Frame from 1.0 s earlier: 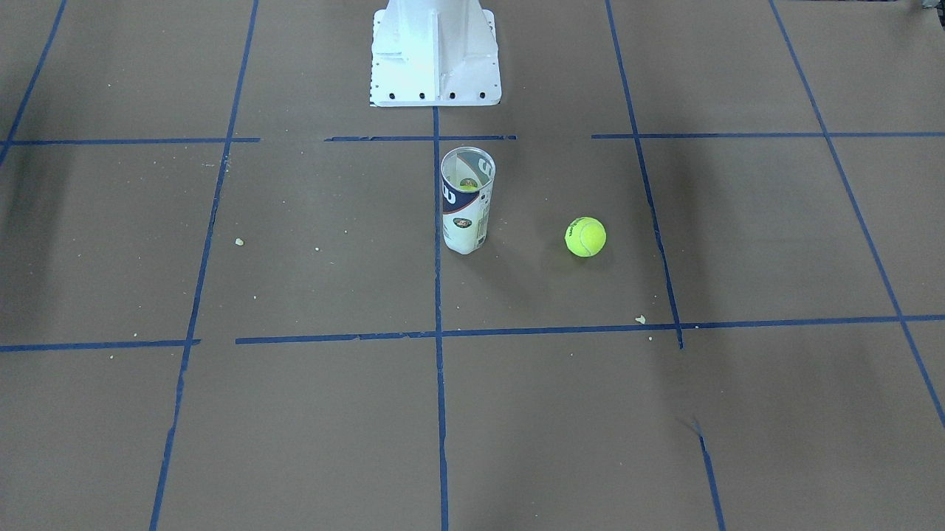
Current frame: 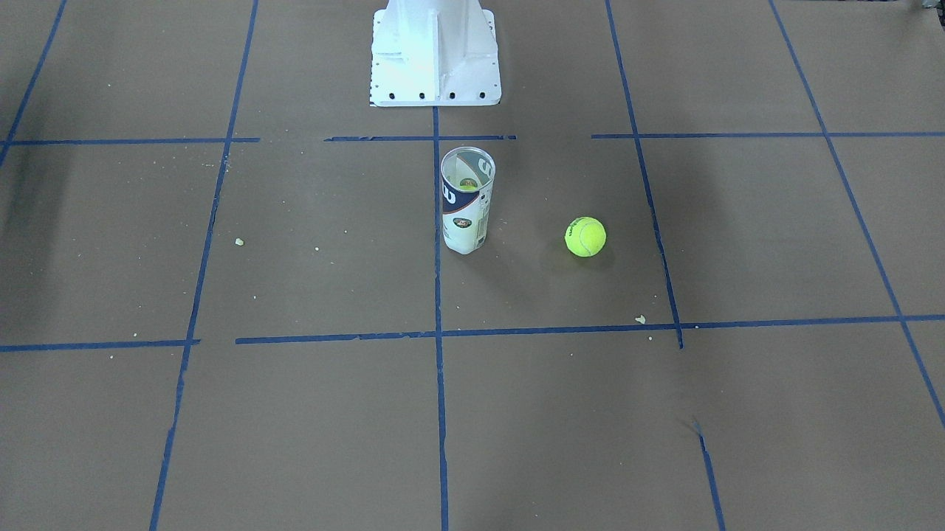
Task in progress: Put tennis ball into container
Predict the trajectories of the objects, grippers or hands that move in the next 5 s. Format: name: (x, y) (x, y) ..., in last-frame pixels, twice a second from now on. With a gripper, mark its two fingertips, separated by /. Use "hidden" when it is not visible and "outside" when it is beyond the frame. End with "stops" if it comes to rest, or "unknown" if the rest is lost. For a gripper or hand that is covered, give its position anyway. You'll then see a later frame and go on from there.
yellow tennis ball: (585, 236) (585, 236) (585, 236) (585, 236) (585, 236) (585, 236) (585, 236) (586, 232) (593, 216) (600, 200) (561, 184)
robot's left gripper: outside (885, 181)/(821, 177) (744, 203)/(685, 200) (655, 219)/(601, 217) (616, 233)/(567, 234) (614, 235)/(566, 237) (614, 238)/(567, 240) (603, 238)/(569, 239) (607, 225)/(573, 226) (624, 188)/(583, 189) (568, 148)/(524, 150)

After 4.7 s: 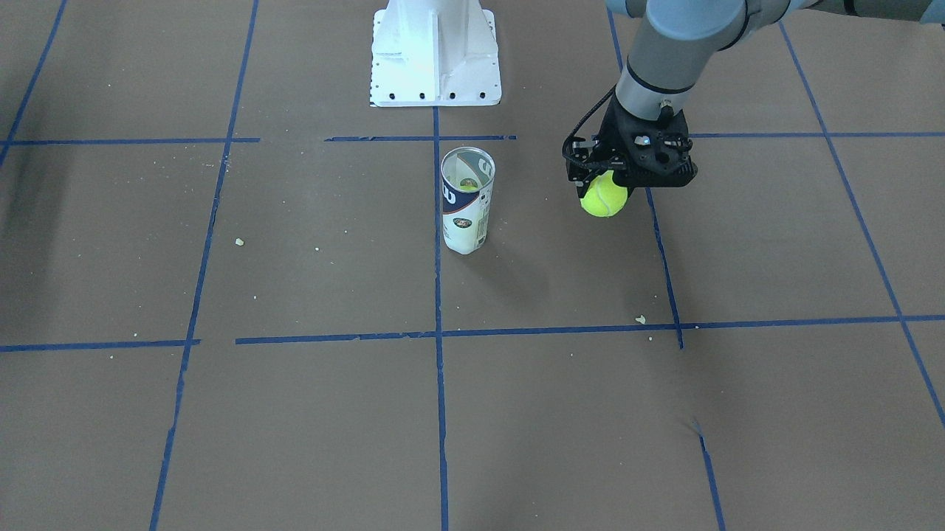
yellow tennis ball: (602, 195) (543, 180) (483, 165) (469, 160) (471, 160) (469, 166) (468, 173) stops
robot's left gripper: (617, 173)/(574, 174) (539, 146)/(494, 149) (493, 162)/(449, 165) (492, 161)/(449, 164) (500, 157)/(443, 159) (512, 137)/(448, 135) (655, 198)/(587, 189) (909, 228)/(838, 218) outside outside outside

